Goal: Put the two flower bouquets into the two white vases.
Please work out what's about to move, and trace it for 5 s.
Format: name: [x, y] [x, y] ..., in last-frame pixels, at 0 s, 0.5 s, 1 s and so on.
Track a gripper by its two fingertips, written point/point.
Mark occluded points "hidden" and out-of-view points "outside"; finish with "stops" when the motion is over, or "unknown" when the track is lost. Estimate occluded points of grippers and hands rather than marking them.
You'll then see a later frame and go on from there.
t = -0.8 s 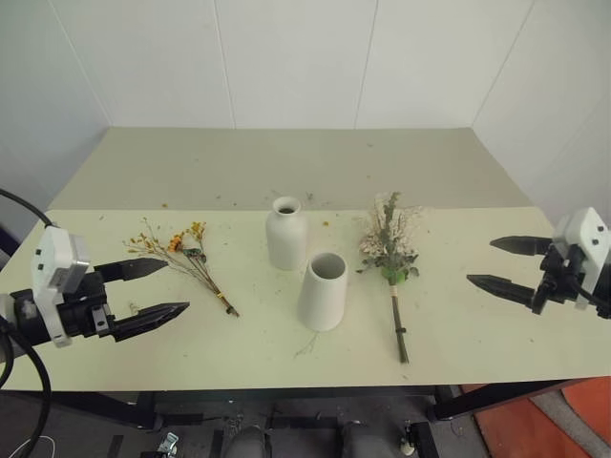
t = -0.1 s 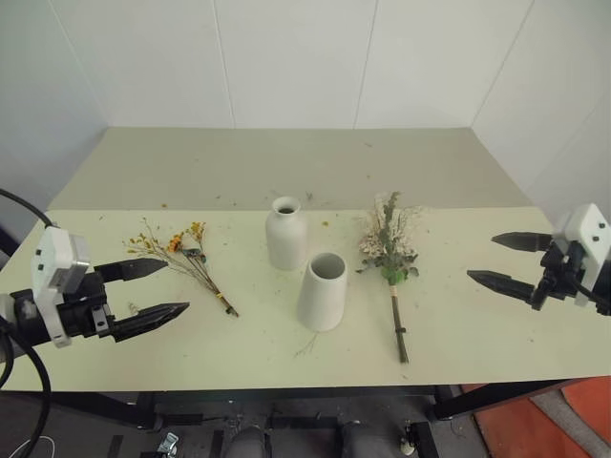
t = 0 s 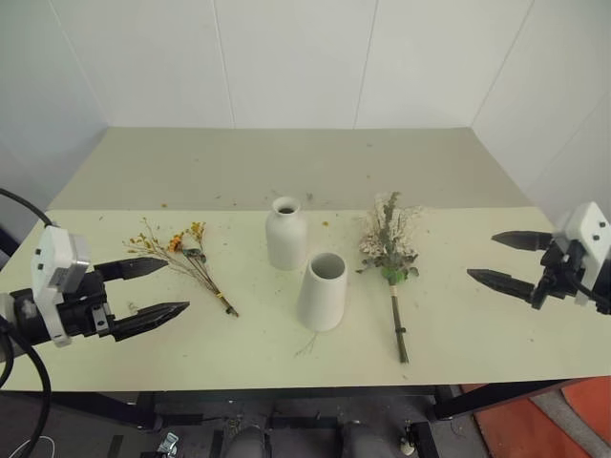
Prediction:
white and pink flower bouquet: [390, 260] [390, 260] [392, 260] [387, 257] [399, 196] [358, 46] [296, 53] [269, 73] [256, 115] [257, 139] [263, 140]
yellow flower bouquet: [188, 260] [187, 260] [189, 260] [180, 262] [180, 262] [174, 264] [174, 264] [175, 264] [175, 264] [177, 264] [181, 262]
left gripper: [168, 262]/[190, 302] [183, 252]/[202, 296] [189, 250]/[208, 293] [184, 248]/[203, 291] [169, 213]/[199, 252] [165, 215]/[199, 245] [165, 217]/[199, 247] [166, 219]/[199, 250] [167, 221]/[199, 252] [173, 228]/[202, 259] [188, 244]/[211, 273]
right gripper: [491, 238]/[467, 271] [463, 237]/[437, 262] [397, 289]/[390, 297] [386, 285]/[381, 291] [396, 233]/[392, 238] [341, 98]/[335, 101] [284, 104]/[278, 108] [262, 130]/[255, 134] [273, 151]/[250, 167] [299, 161]/[268, 188] [332, 174]/[307, 209]

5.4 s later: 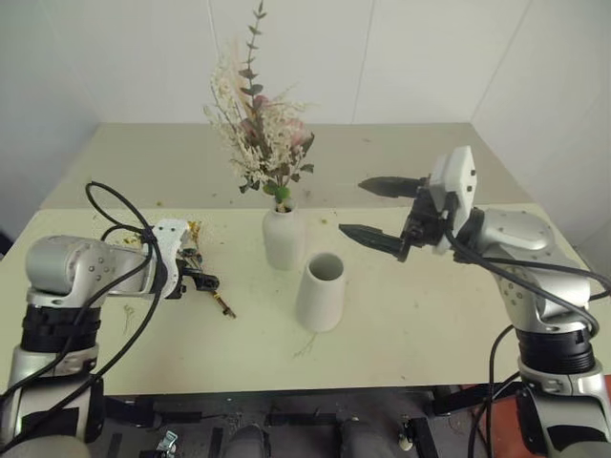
yellow flower bouquet: [185, 260] [184, 260] [186, 260] [182, 256] [163, 147] [185, 68] [319, 113] [361, 184] [360, 204] [359, 225] [358, 237]
left gripper: [200, 258]/[218, 284] [202, 265]/[227, 289] [202, 281]/[213, 288] [177, 282]/[181, 288] [175, 191]/[181, 196] [205, 132]/[212, 136] [312, 191]/[319, 197] [342, 227]/[344, 242] [268, 238]/[278, 262] [193, 250]/[212, 281] [151, 257]/[174, 293]
right gripper: [358, 184]/[338, 226] [361, 192]/[343, 235] [362, 195]/[343, 238] [362, 200]/[344, 242] [380, 206]/[363, 248] [401, 214]/[386, 255] [426, 226]/[412, 267] [435, 231]/[418, 270] [439, 236]/[423, 273] [443, 241]/[428, 275] [447, 245]/[432, 279]

